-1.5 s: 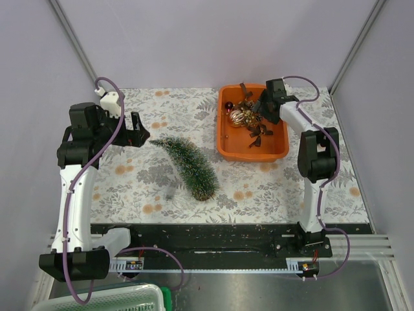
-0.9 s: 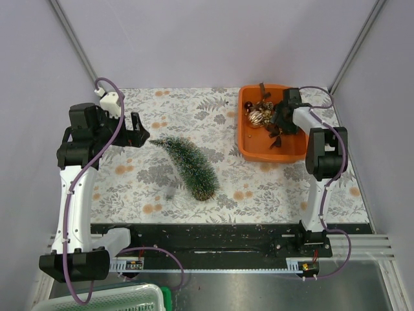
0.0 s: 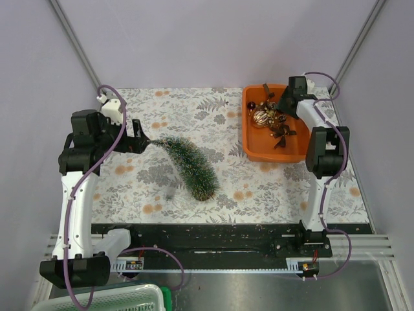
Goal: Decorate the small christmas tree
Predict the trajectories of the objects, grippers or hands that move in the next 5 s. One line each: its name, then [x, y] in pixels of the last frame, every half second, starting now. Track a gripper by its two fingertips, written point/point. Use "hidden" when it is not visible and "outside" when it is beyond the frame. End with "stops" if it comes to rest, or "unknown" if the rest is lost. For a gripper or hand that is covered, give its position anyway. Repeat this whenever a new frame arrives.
brown ribbon garland with gold bells: [277, 119] [277, 119] [277, 119] [277, 119] [272, 122] [268, 140] [268, 143] [263, 124] [239, 132] [206, 150] [186, 160]
robot's left gripper: [127, 137]/[149, 140] [127, 137]/[149, 140] [127, 137]/[149, 140] [128, 138]/[149, 141] [126, 140]/[149, 144] [126, 142]/[149, 148] [126, 142]/[149, 148] [128, 143]/[150, 149] [131, 145]/[152, 151] stops
robot's right gripper: [280, 109]/[292, 115] [279, 117]/[290, 123] [281, 118]/[287, 121] [281, 118]/[285, 120] [274, 107]/[279, 109] [270, 137]/[275, 140] [271, 134]/[276, 137] [268, 105]/[273, 106] [239, 109]/[242, 107] [202, 129]/[204, 126] [185, 132]/[189, 129]

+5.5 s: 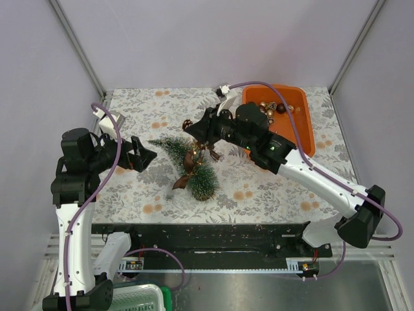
matte brown bauble: [281, 108] [281, 108] [281, 108] hidden hidden hidden hidden [281, 108] hidden hidden [275, 118]
robot's right gripper: [187, 129]/[192, 127] [182, 136]/[192, 132] [185, 136]/[201, 131] [214, 116]/[236, 111] [272, 92]/[293, 99] [271, 116]/[287, 122] [271, 113]/[285, 120] [277, 103]/[291, 111] [279, 110]/[289, 116] [279, 115]/[288, 120] [270, 115]/[279, 121]

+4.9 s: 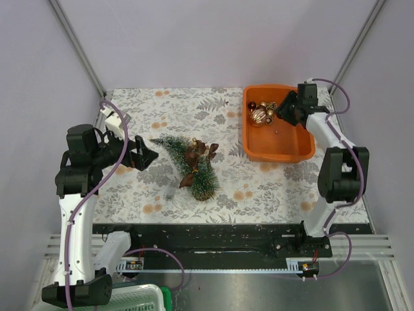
matte brown bauble: [279, 113] [260, 135] [242, 164] [228, 169] [220, 172] [218, 169] [217, 166] [216, 166] [219, 172] [218, 177] [214, 176]
robot's left gripper: [139, 144]/[158, 153] [140, 144]/[158, 154] [140, 143]/[159, 154] [144, 139]/[161, 152] [150, 138]/[163, 149] [155, 143]/[159, 146] [159, 145]/[159, 145] stops
robot's right gripper: [275, 112]/[284, 119] [255, 134]/[261, 138] [234, 168]/[240, 170] [223, 173]/[229, 173] [214, 175]/[221, 175] [211, 173]/[217, 172] [211, 172]/[217, 171] [210, 167]/[215, 166] [215, 178]/[222, 178] [212, 185]/[219, 184] [208, 176]/[214, 172]

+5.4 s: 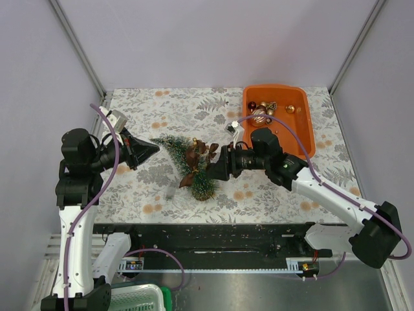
matte brown bauble: [212, 170] [214, 173] [216, 176] [217, 178] [215, 173] [215, 174] [214, 172] [212, 167] stops
robot's right gripper: [207, 175]/[213, 171] [214, 171]/[221, 168] [216, 179]/[223, 176] [211, 178]/[217, 174] [206, 171]/[213, 166] [211, 180]/[218, 176] [208, 175]/[215, 171] [207, 170]/[214, 165] [206, 170]/[213, 166] [207, 173]/[215, 170] [206, 169]/[214, 166]

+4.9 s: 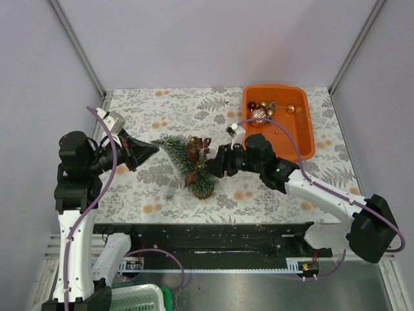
matte brown bauble: [212, 167] [218, 165] [217, 160] [216, 163] [217, 170] [215, 170] [215, 165] [217, 168] [219, 169] [217, 160] [215, 166]
robot's right gripper: [205, 170]/[213, 166] [215, 172]/[225, 168] [211, 160]/[221, 156] [211, 168]/[220, 164] [211, 174]/[219, 170] [209, 174]/[218, 170] [210, 170]/[219, 165] [211, 173]/[220, 168] [215, 174]/[224, 169] [210, 166]/[220, 161] [209, 170]/[217, 165]

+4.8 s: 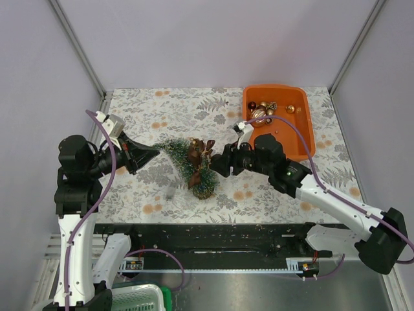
matte brown bauble: [216, 161] [214, 174] [216, 175] [218, 180] [218, 182] stops
robot's right gripper: [210, 166]/[218, 161] [209, 178]/[217, 173] [211, 179]/[219, 175] [211, 179]/[220, 174] [212, 179]/[222, 174] [218, 165]/[234, 158] [271, 99]/[289, 105] [283, 108]/[297, 114] [285, 109]/[297, 115] [291, 109]/[301, 114] [292, 111]/[295, 113]

